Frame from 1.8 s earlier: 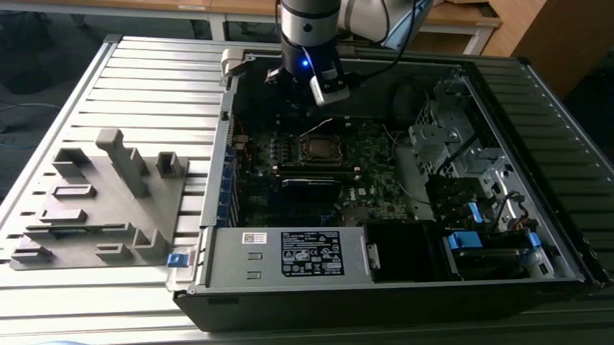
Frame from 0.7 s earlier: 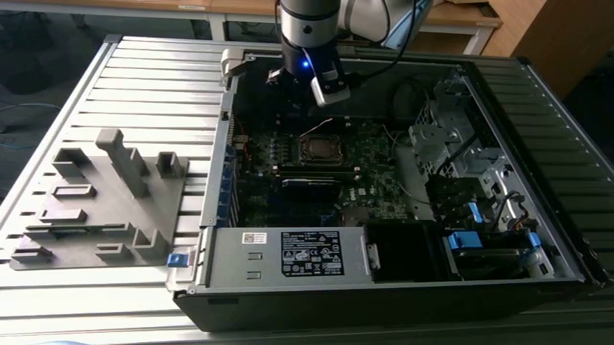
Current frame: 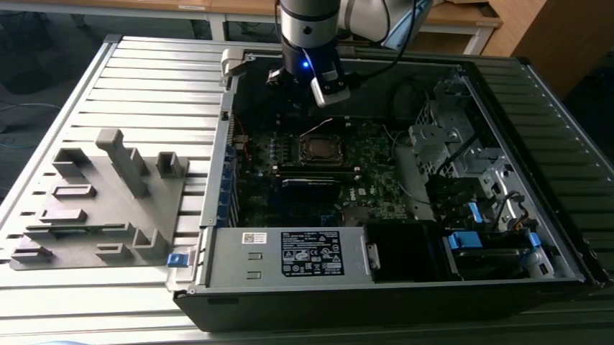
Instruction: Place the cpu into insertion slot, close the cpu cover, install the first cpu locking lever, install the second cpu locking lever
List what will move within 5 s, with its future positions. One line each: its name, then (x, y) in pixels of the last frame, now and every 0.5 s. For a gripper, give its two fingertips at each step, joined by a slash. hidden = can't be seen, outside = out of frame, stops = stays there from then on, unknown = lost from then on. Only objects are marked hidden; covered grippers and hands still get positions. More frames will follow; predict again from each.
gripper: (308, 114)/(307, 114) (308, 113)/(307, 113) (307, 113)/(307, 113) (311, 113)/(310, 113) (315, 115)/(315, 115) (318, 116)/(318, 116) stops

